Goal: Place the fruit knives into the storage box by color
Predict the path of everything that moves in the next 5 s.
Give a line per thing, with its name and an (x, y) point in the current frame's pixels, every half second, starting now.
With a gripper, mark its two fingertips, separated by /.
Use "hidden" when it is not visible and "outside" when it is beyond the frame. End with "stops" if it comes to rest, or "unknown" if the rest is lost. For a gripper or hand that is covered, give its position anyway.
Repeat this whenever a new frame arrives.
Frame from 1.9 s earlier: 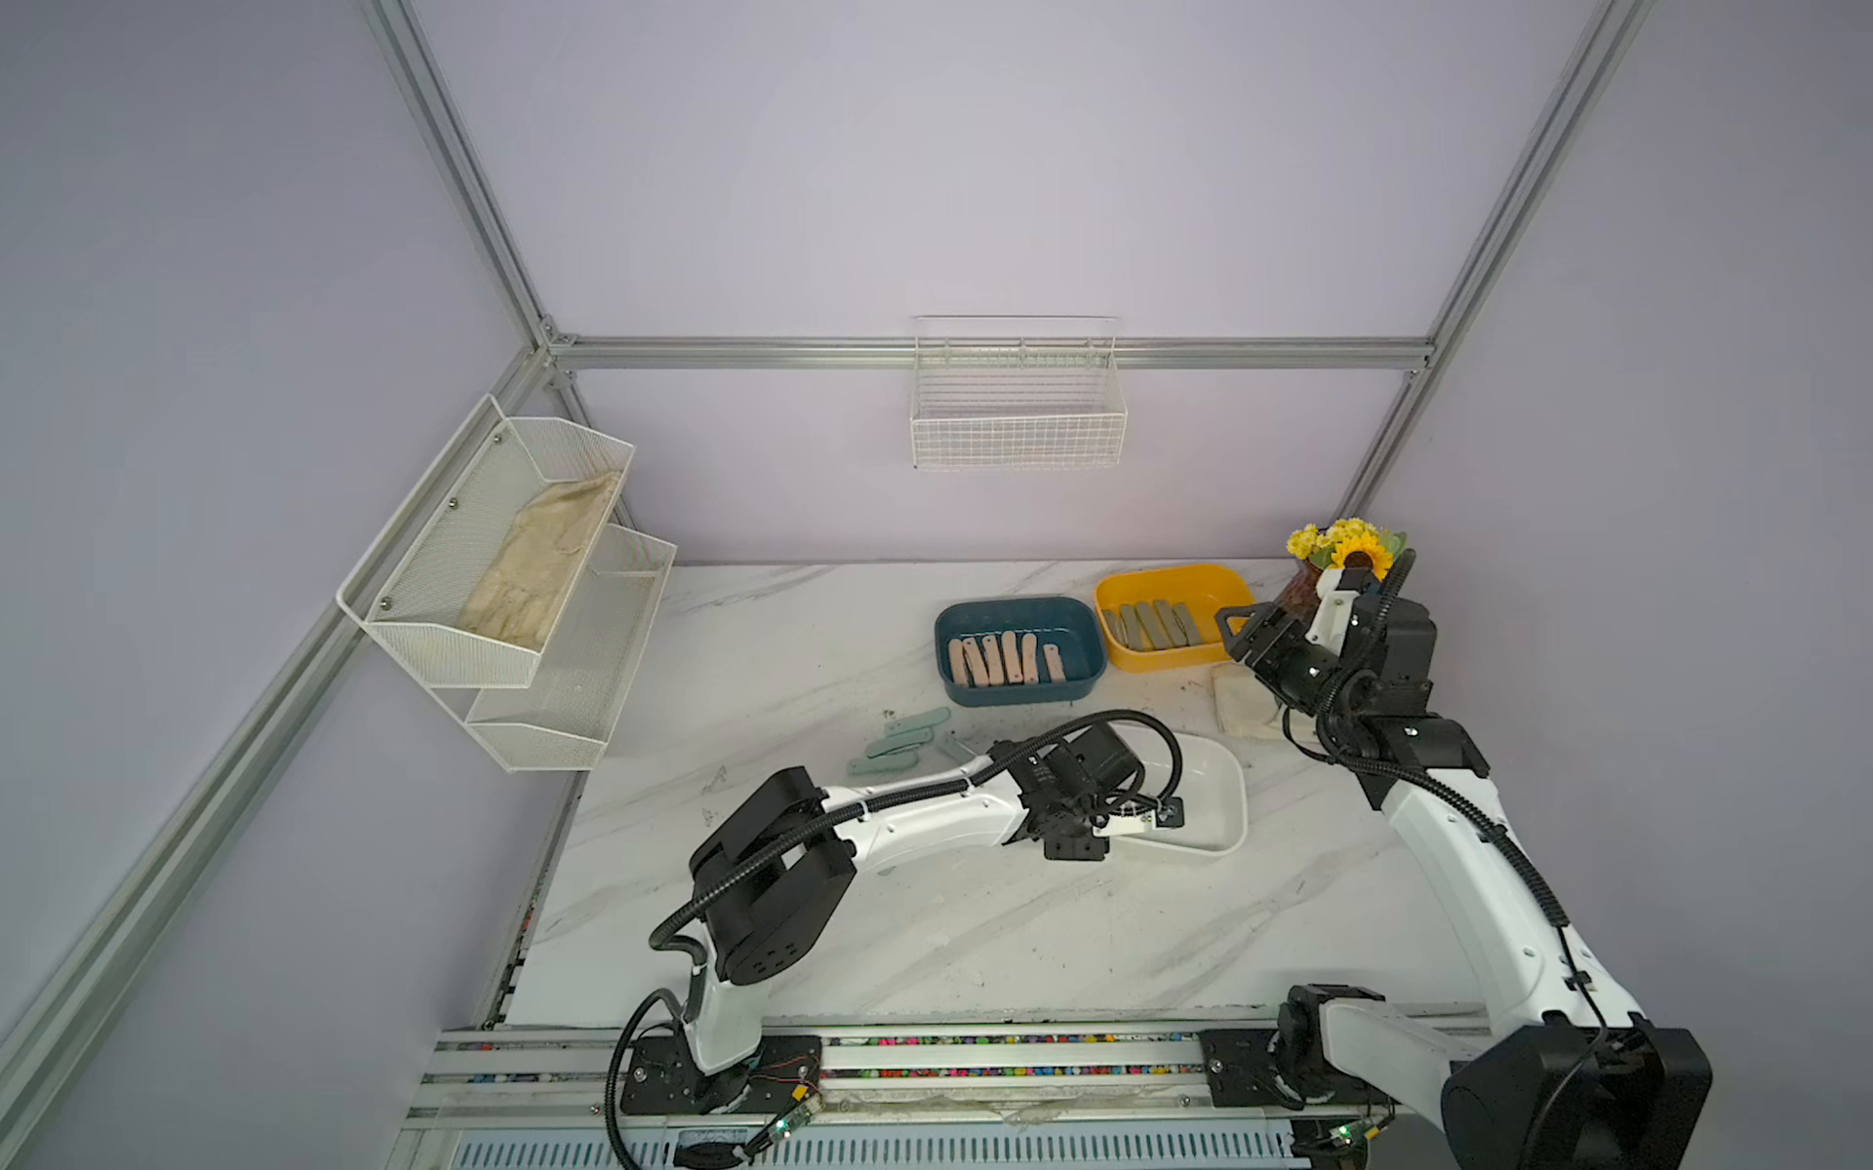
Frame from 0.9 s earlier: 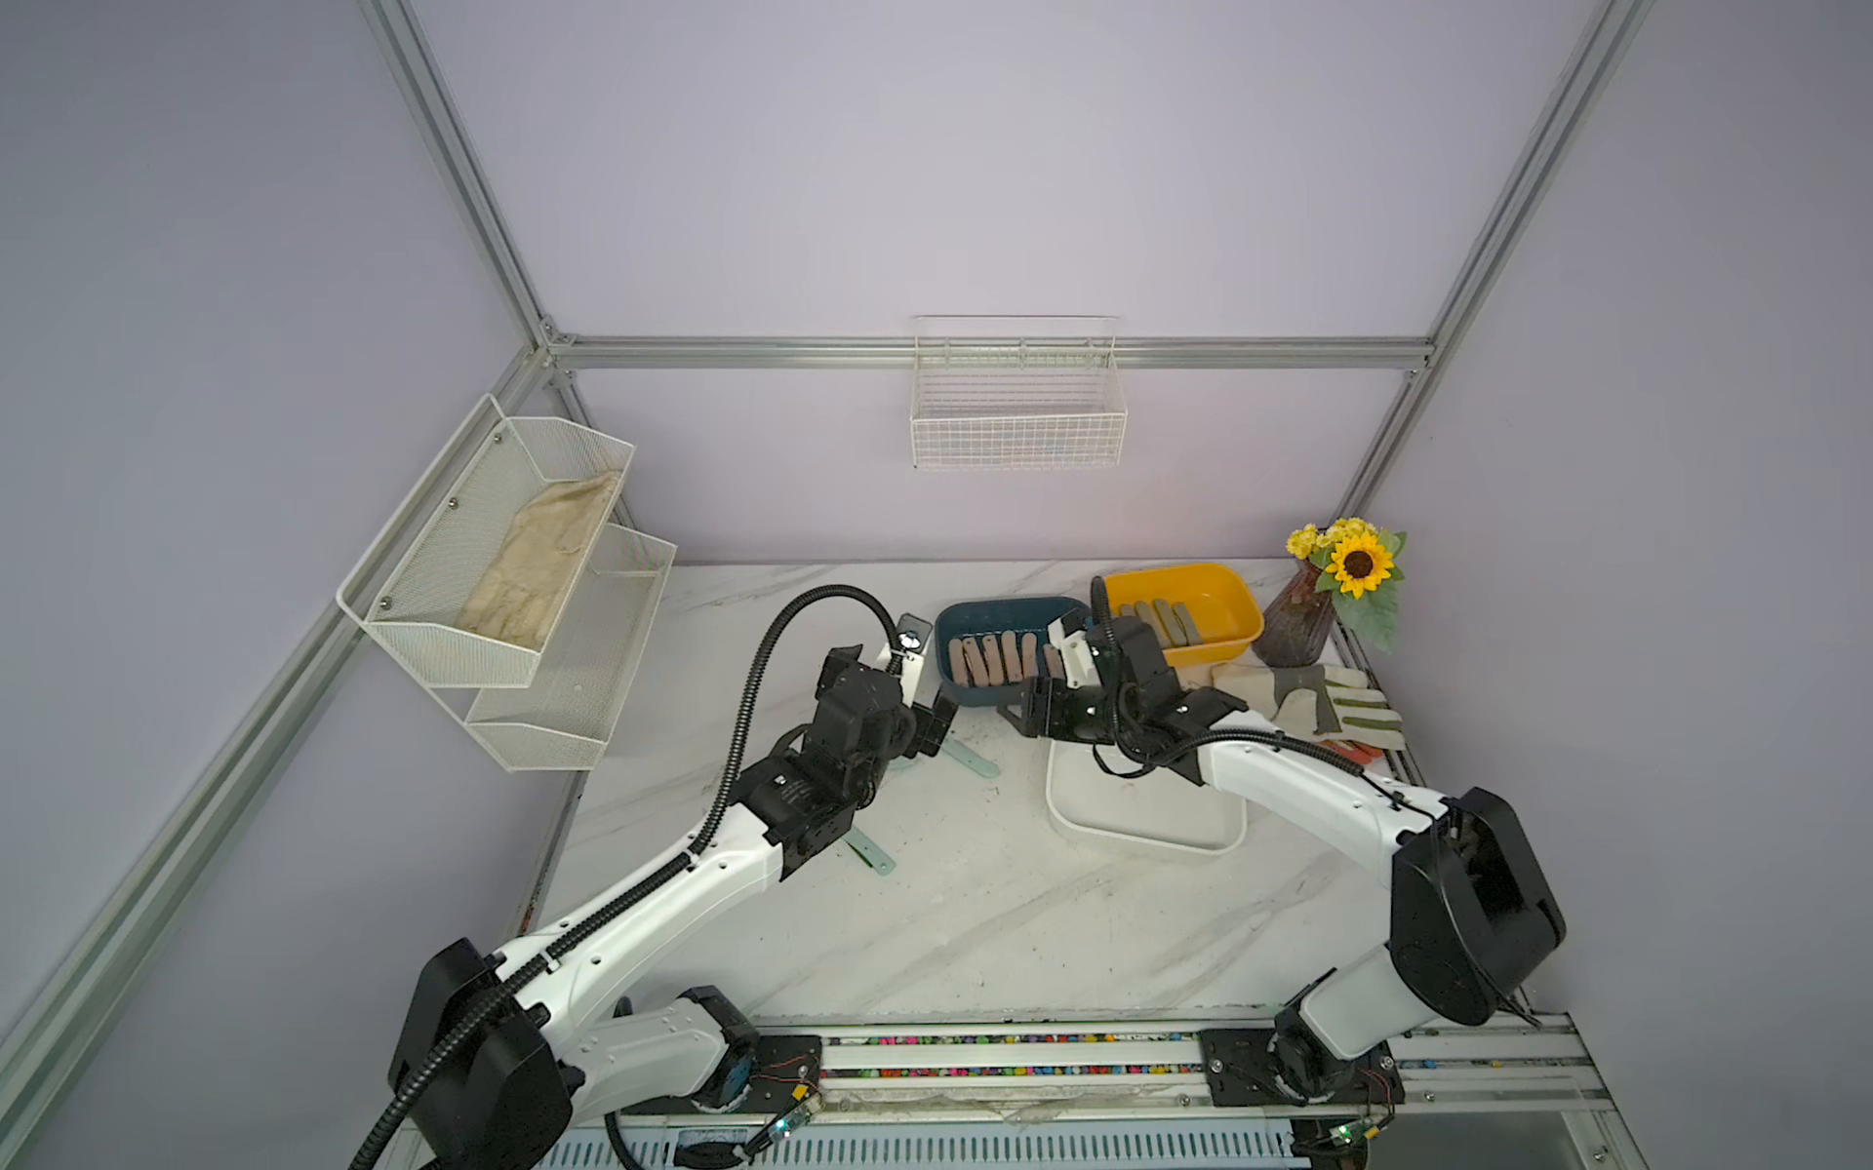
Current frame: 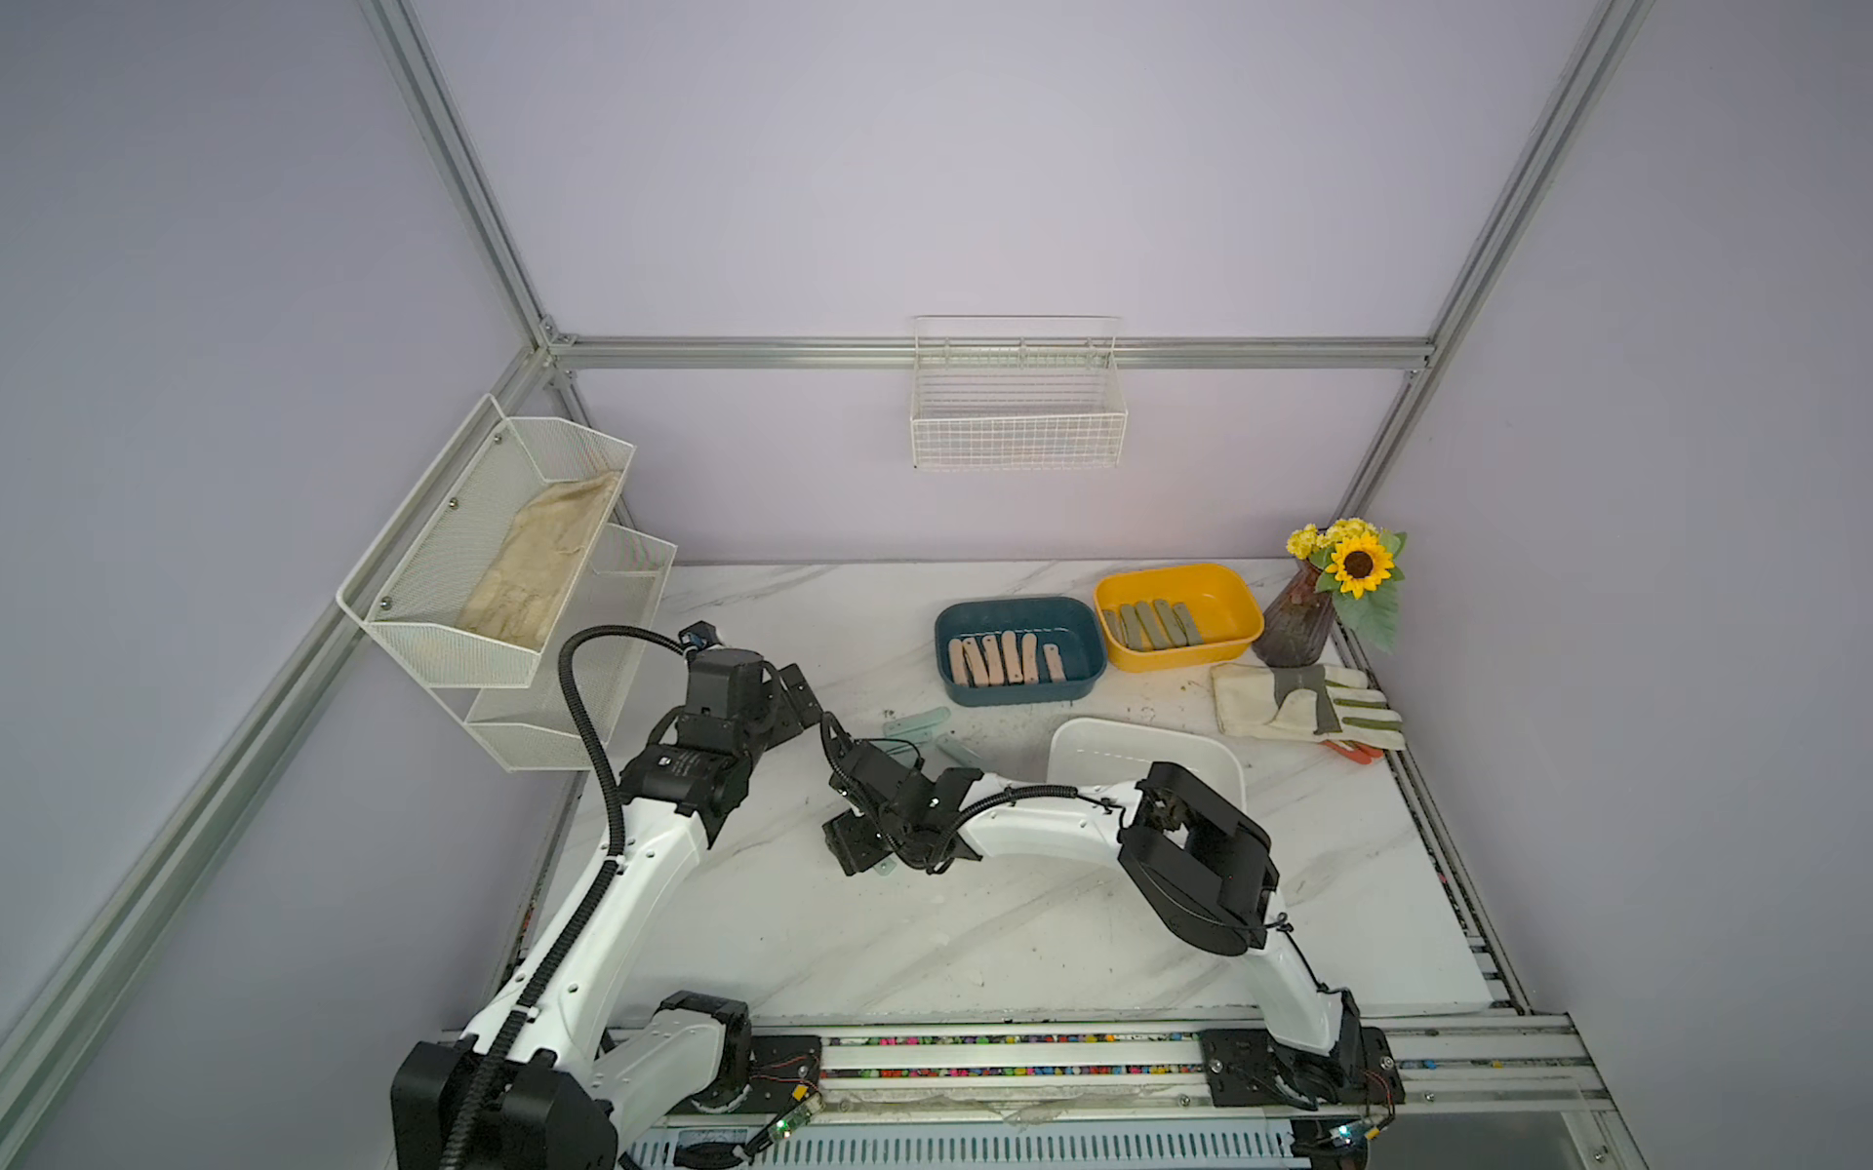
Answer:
robot's left gripper: (731, 718)/(804, 683) (741, 726)/(809, 687) (743, 732)/(811, 693) (745, 733)/(812, 693) (750, 734)/(817, 694) (787, 738)/(848, 699) (852, 742)/(908, 708) (913, 746)/(972, 718) (924, 749)/(983, 722) (928, 751)/(987, 724) (905, 734)/(965, 705)
robot's right gripper: (829, 845)/(868, 820) (836, 842)/(874, 817) (840, 843)/(874, 820) (836, 855)/(867, 832) (839, 841)/(854, 831) (897, 811)/(910, 804) (979, 713)/(993, 711) (1069, 729)/(1082, 732) (1069, 747)/(1081, 752) (1059, 754)/(1086, 764) (1029, 683)/(1062, 688)

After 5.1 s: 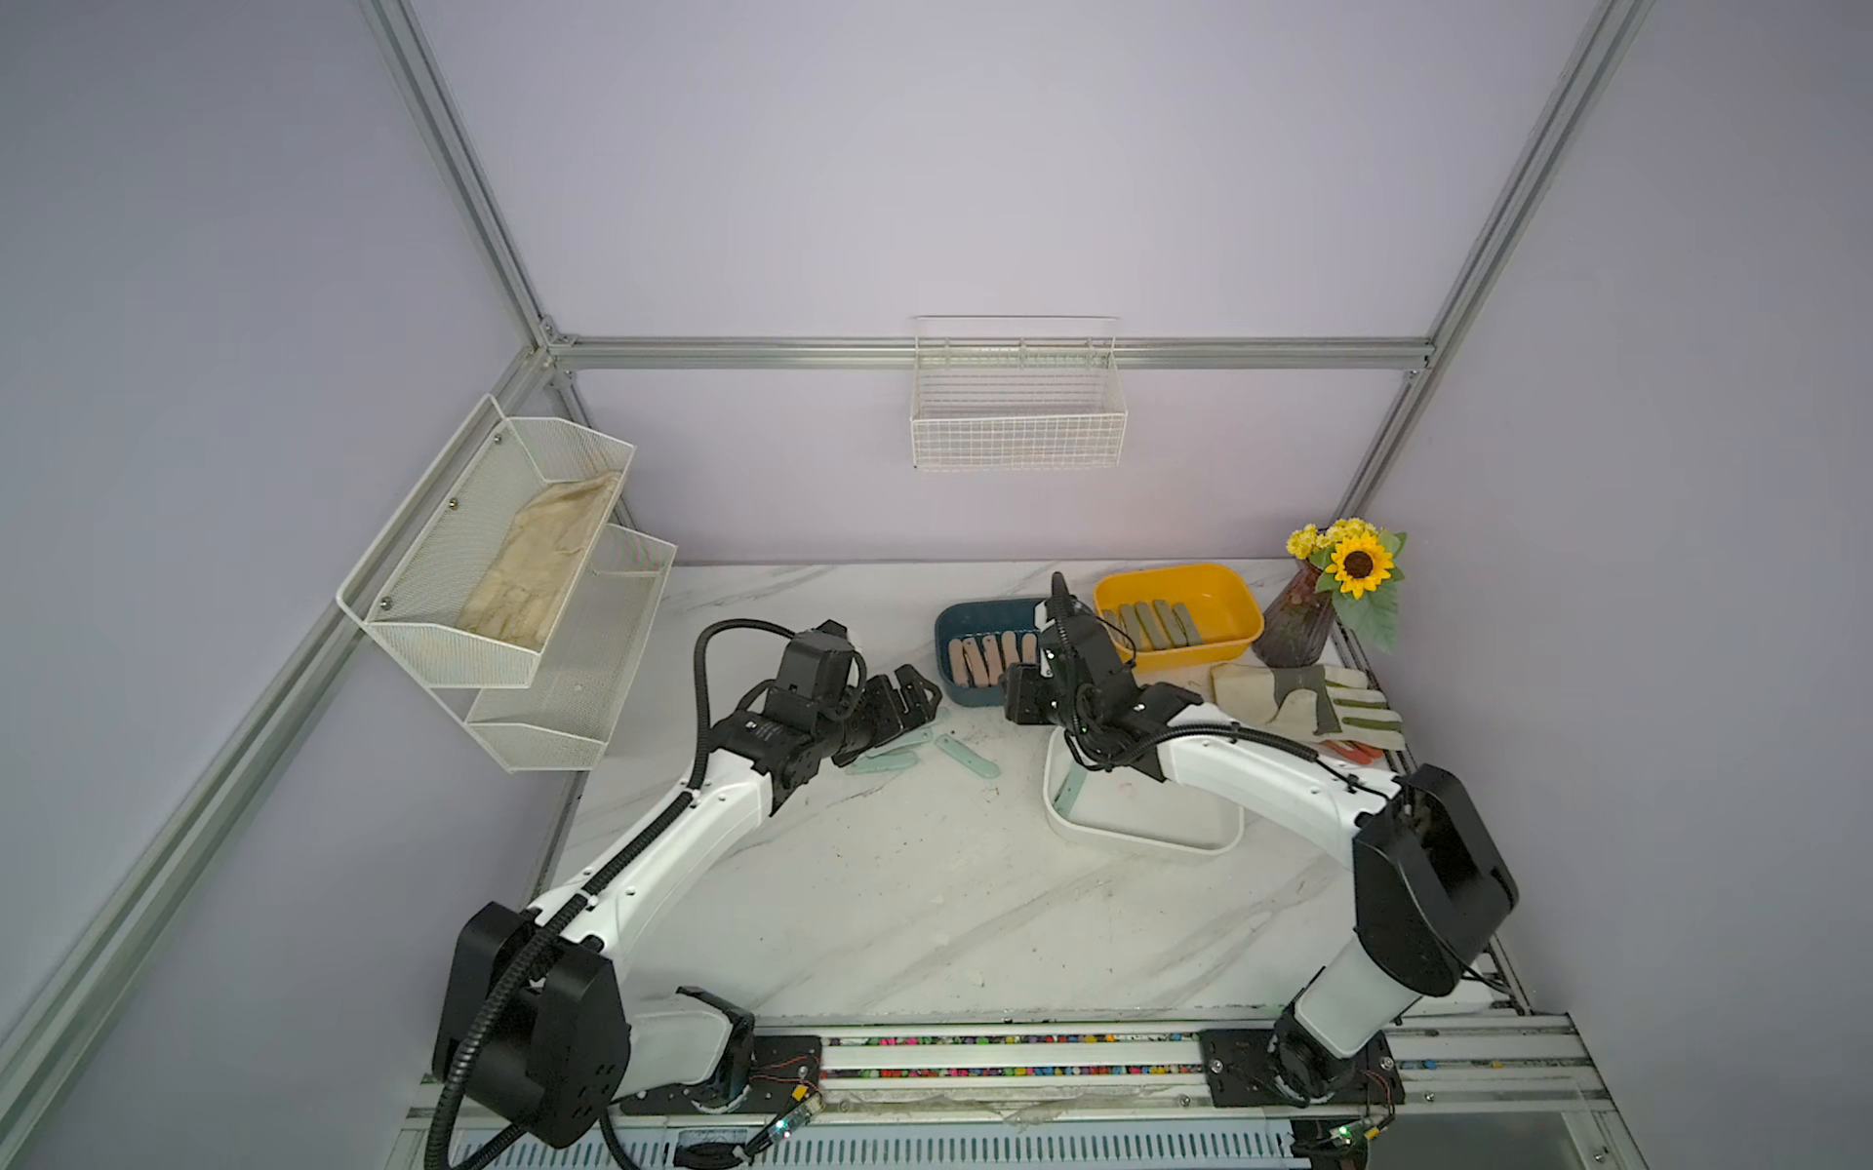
robot's left gripper: (881, 725)/(939, 693) (839, 711)/(895, 675) (841, 712)/(898, 676) (845, 715)/(900, 679) (846, 716)/(902, 680) (847, 722)/(902, 685) (849, 720)/(902, 682) (866, 714)/(915, 674) (913, 739)/(963, 702) (987, 737)/(1039, 702) (1012, 737)/(1063, 703)
robot's right gripper: (998, 683)/(1031, 684) (939, 753)/(975, 742) (937, 764)/(963, 756) (935, 766)/(959, 759) (933, 767)/(958, 761) (936, 778)/(957, 773) (948, 785)/(961, 782) (953, 763)/(967, 761) (1041, 706)/(1055, 707) (1099, 772)/(1113, 775) (1100, 779)/(1113, 783)

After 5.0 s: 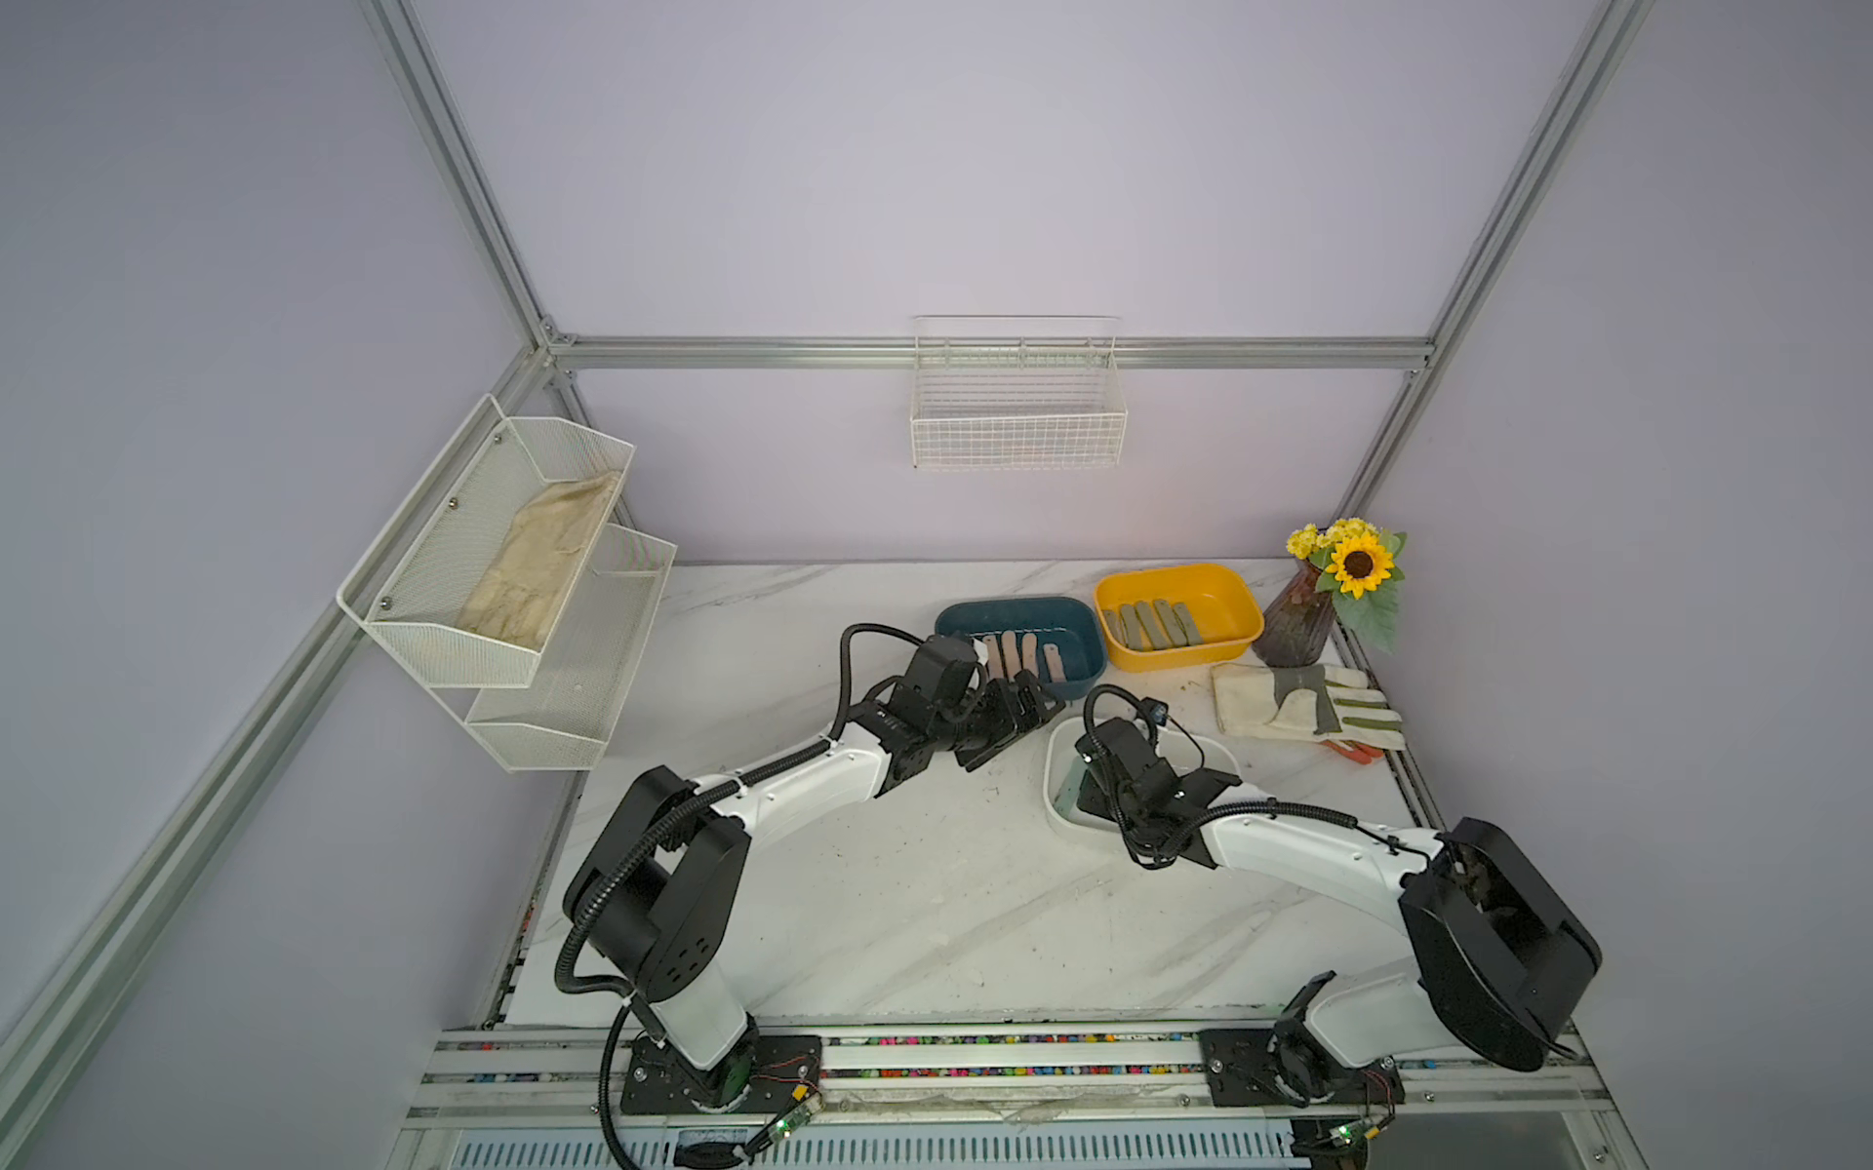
robot's left gripper: (1012, 737)/(1063, 703) (1011, 737)/(1063, 702) (1004, 739)/(1058, 706) (913, 716)/(964, 677) (808, 723)/(857, 676) (803, 728)/(853, 681) (766, 728)/(816, 677) (758, 728)/(805, 676) (737, 728)/(781, 673) (744, 727)/(787, 673) (775, 740)/(813, 686)
robot's right gripper: (1100, 779)/(1113, 783) (1094, 779)/(1110, 785) (1082, 742)/(1114, 755) (991, 695)/(1025, 696) (922, 770)/(960, 764) (887, 752)/(922, 747) (857, 799)/(884, 789) (846, 787)/(873, 773) (831, 789)/(848, 778) (844, 803)/(856, 795) (866, 806)/(879, 799)

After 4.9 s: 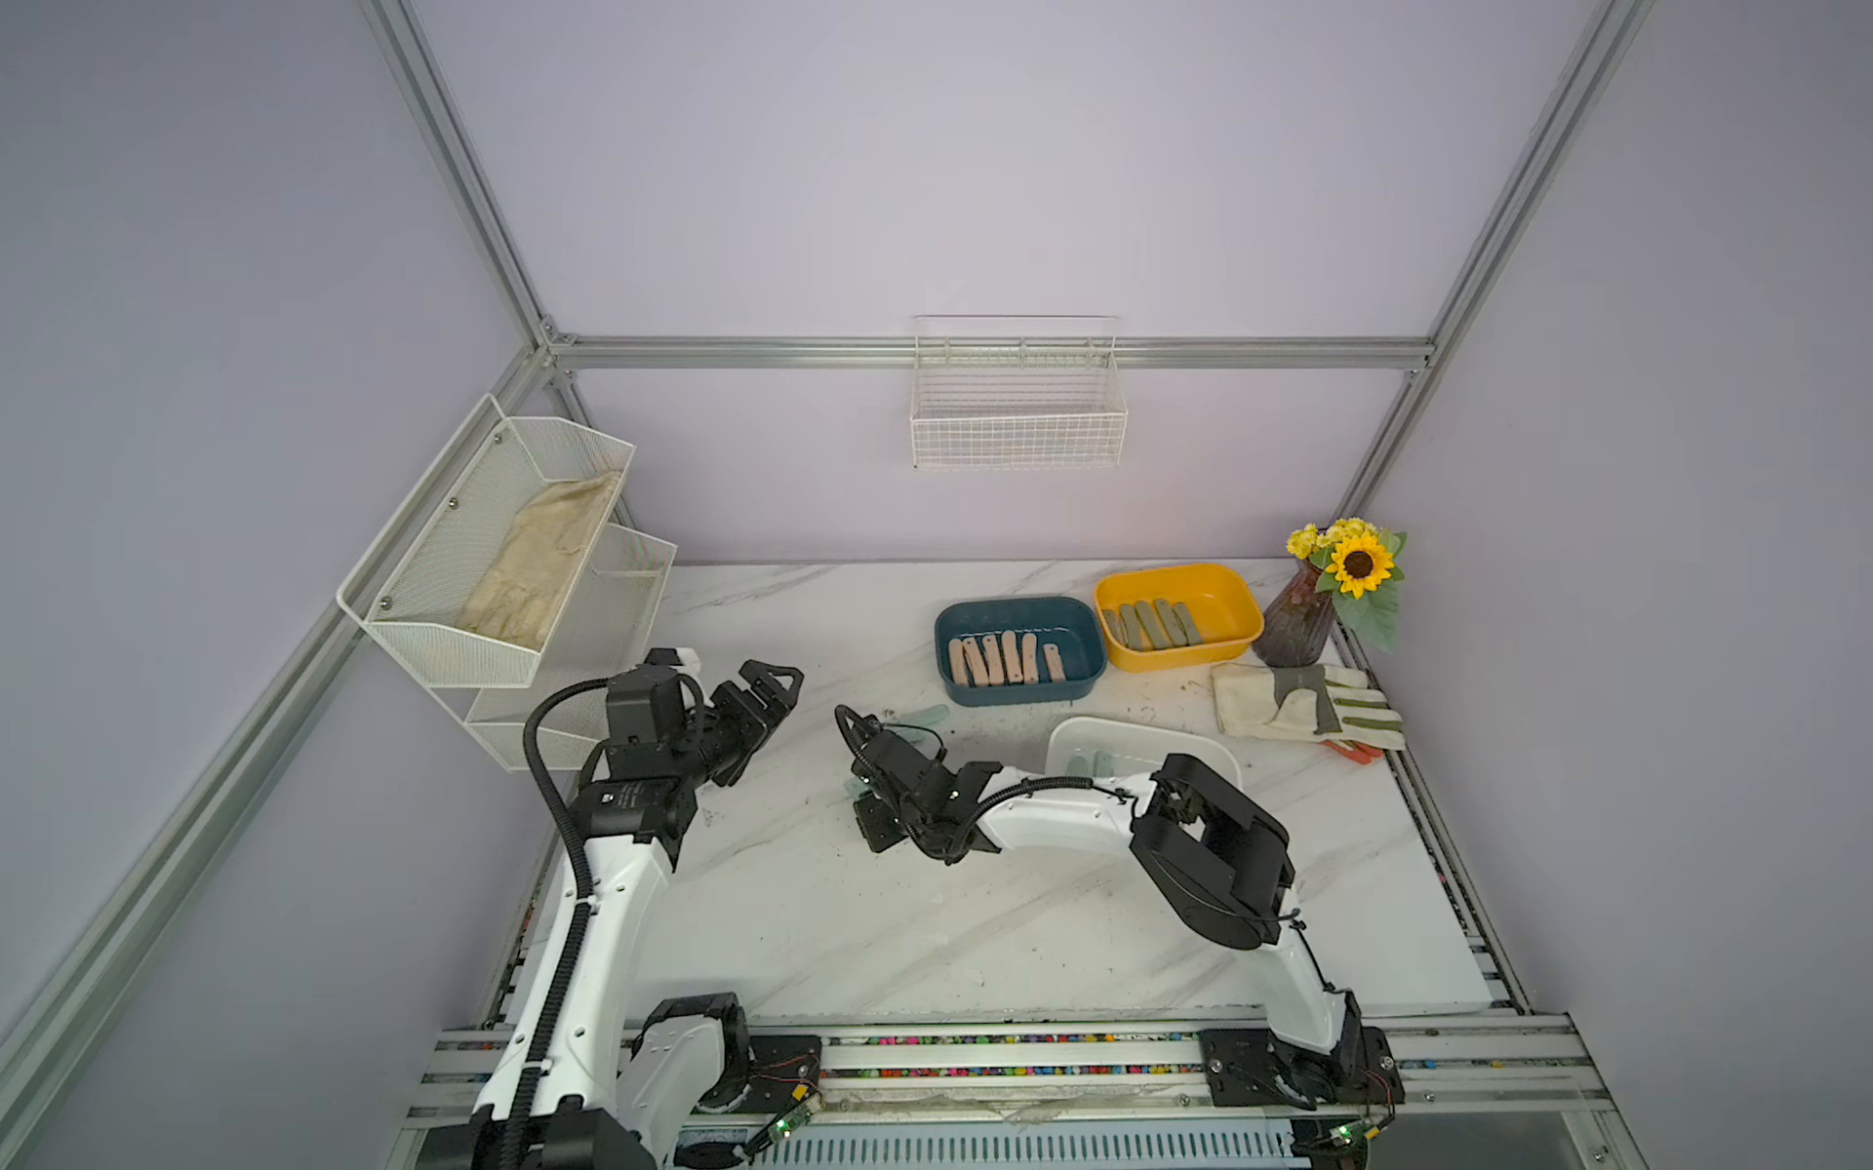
mint green fruit knife: (890, 743) (890, 743) hidden hidden hidden hidden hidden (890, 743) (890, 743) (880, 749) (857, 764)
robot's left gripper: (761, 728)/(799, 674) (855, 752)/(897, 705) (937, 749)/(985, 711) (962, 743)/(1011, 706) (963, 741)/(1012, 705) (954, 741)/(1005, 704) (882, 699)/(928, 656) (822, 726)/(866, 678) (819, 735)/(864, 687) stops
robot's right gripper: (862, 813)/(874, 806) (910, 766)/(923, 761) (1052, 731)/(1066, 733) (1115, 771)/(1128, 776) (1126, 793)/(1139, 798) (1109, 779)/(1144, 791) (1065, 706)/(1101, 714) (947, 745)/(987, 741) (909, 749)/(949, 744) (880, 738)/(914, 732) (853, 805)/(881, 790)

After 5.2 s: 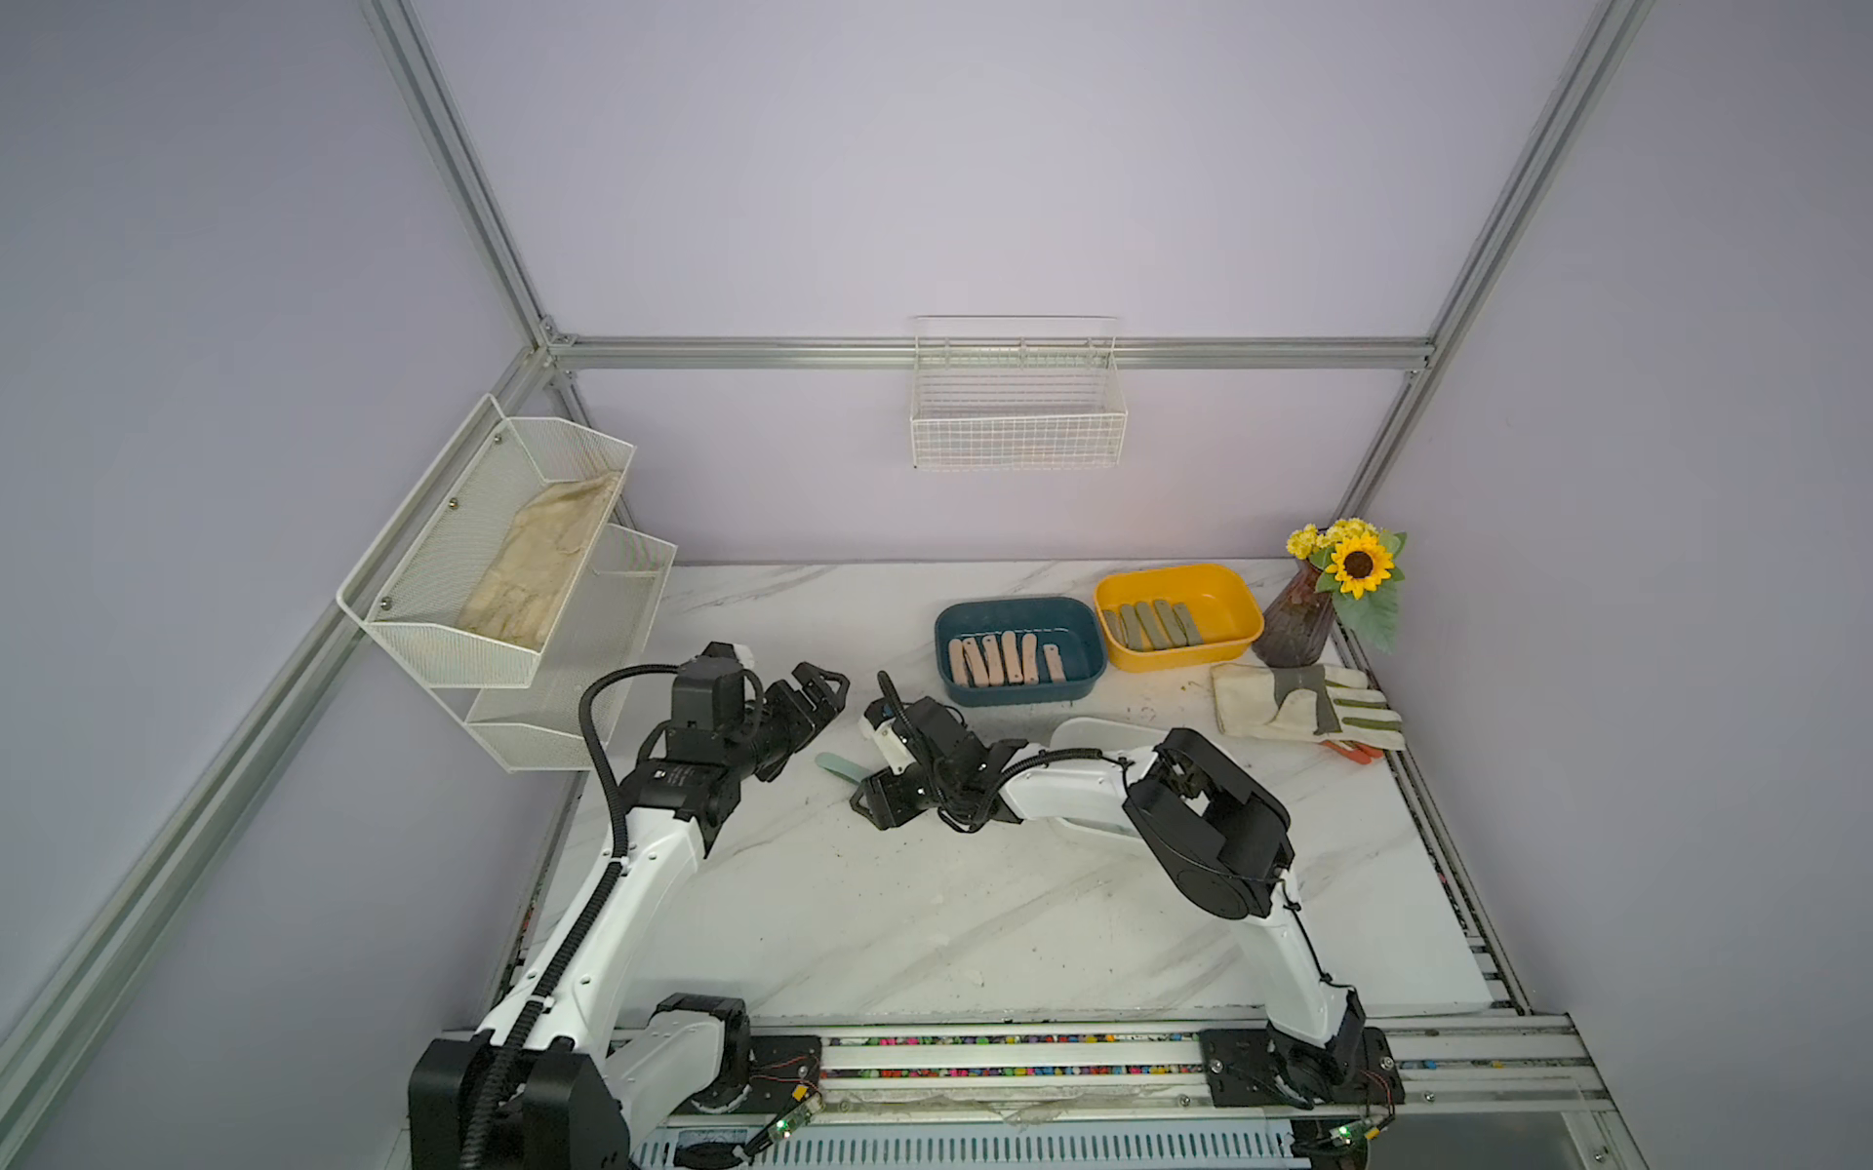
mint green fruit knife: (849, 769) (849, 769) hidden hidden hidden hidden hidden hidden hidden (1153, 804) (1153, 804)
robot's left gripper: (800, 729)/(846, 681) (771, 731)/(815, 680) (761, 730)/(804, 677) (762, 729)/(804, 676) (770, 729)/(811, 677) (808, 721)/(845, 670) (946, 768)/(996, 731) (994, 767)/(1047, 735) stops
robot's right gripper: (854, 804)/(882, 789) (843, 793)/(871, 773) (818, 786)/(842, 767) (826, 774)/(838, 765) (860, 787)/(873, 780) (916, 738)/(930, 734) (1061, 703)/(1076, 705) (1144, 749)/(1160, 754) (1154, 778)/(1169, 783) stops

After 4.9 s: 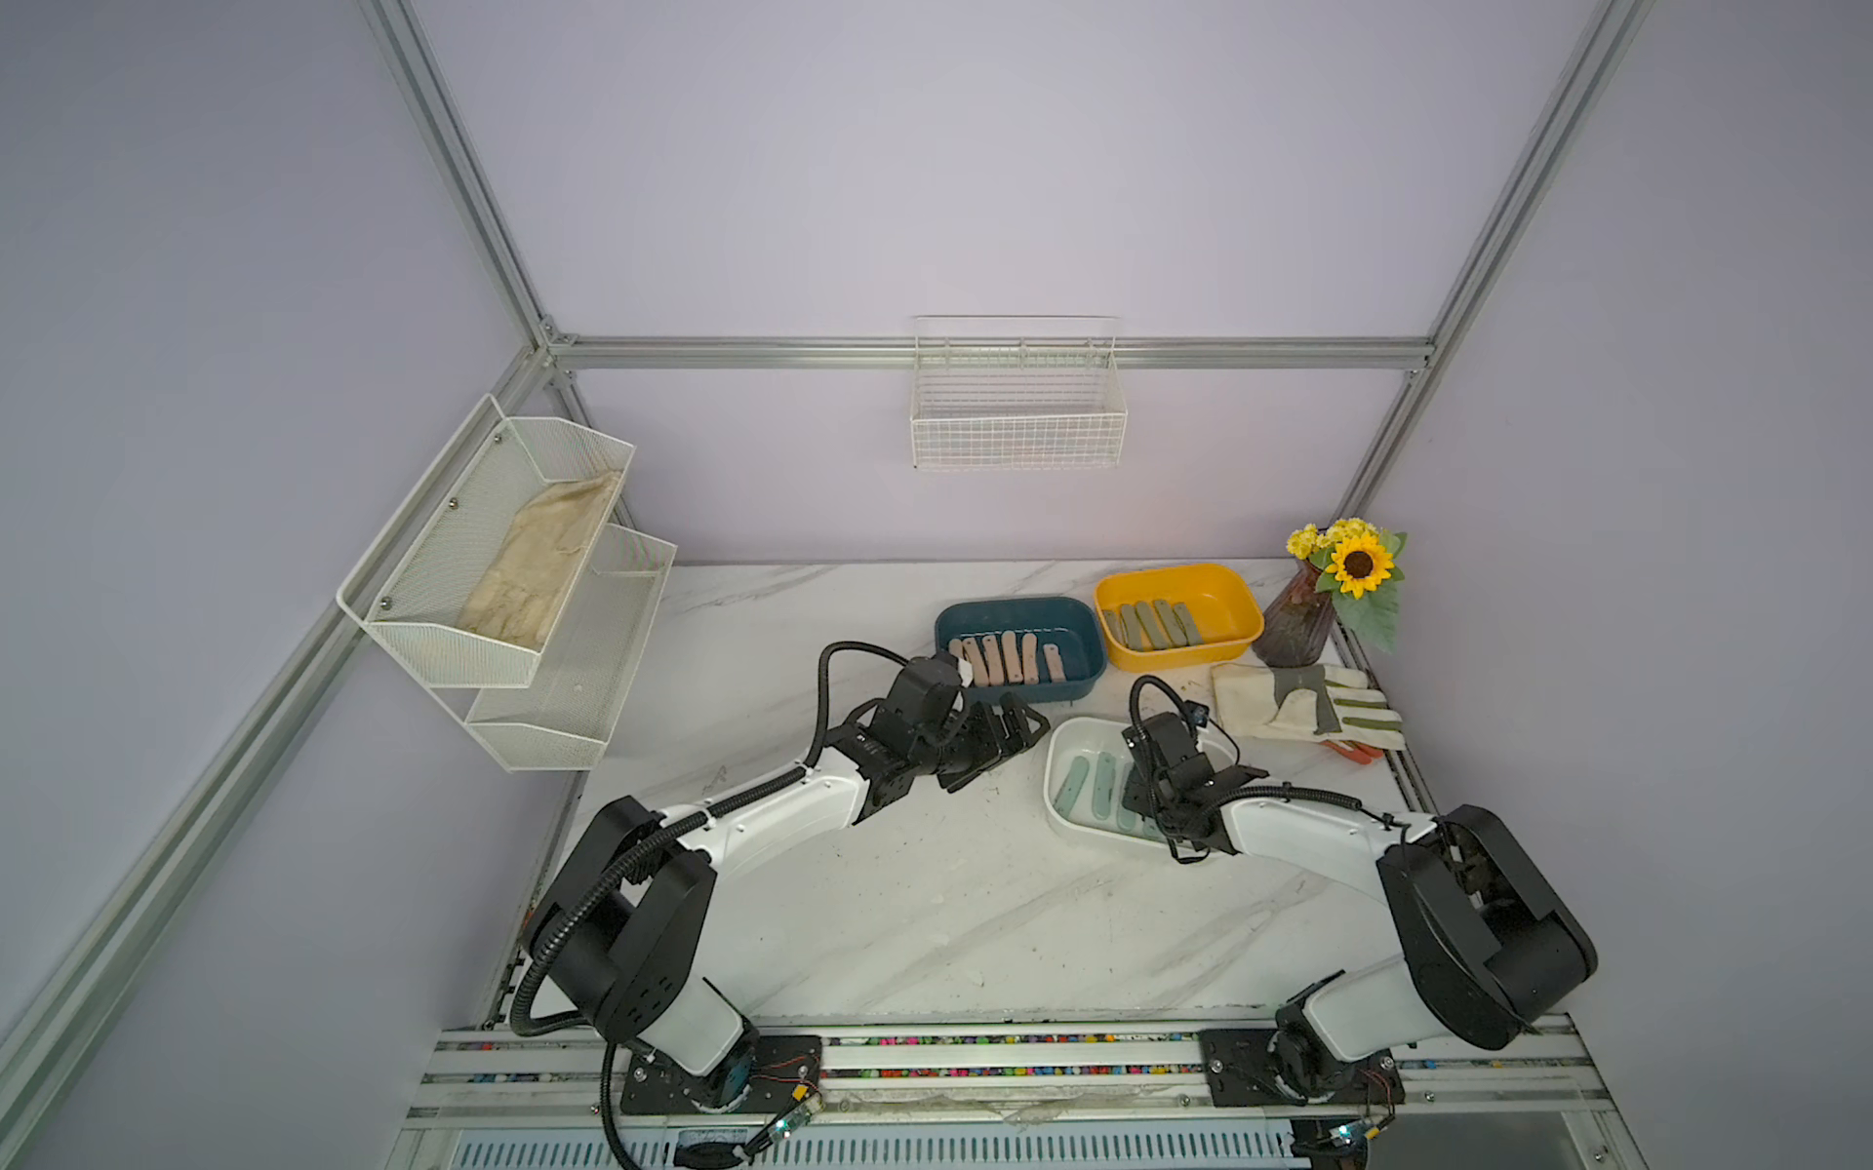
robot's left gripper: (995, 758)/(1048, 725) (984, 753)/(1038, 720) (892, 709)/(938, 669) (824, 717)/(870, 672) (817, 726)/(863, 680) (817, 726)/(863, 680) (810, 724)/(857, 677) (803, 724)/(850, 677) (803, 724)/(850, 677) (809, 726)/(855, 679) (826, 730)/(870, 683)
robot's right gripper: (1145, 782)/(1169, 790) (1124, 711)/(1160, 725) (1040, 683)/(1082, 694) (916, 741)/(958, 743) (887, 726)/(928, 731) (859, 705)/(898, 707) (859, 711)/(895, 706) (868, 707)/(889, 703) (867, 715)/(879, 712) (881, 733)/(892, 731) (905, 722)/(916, 720)

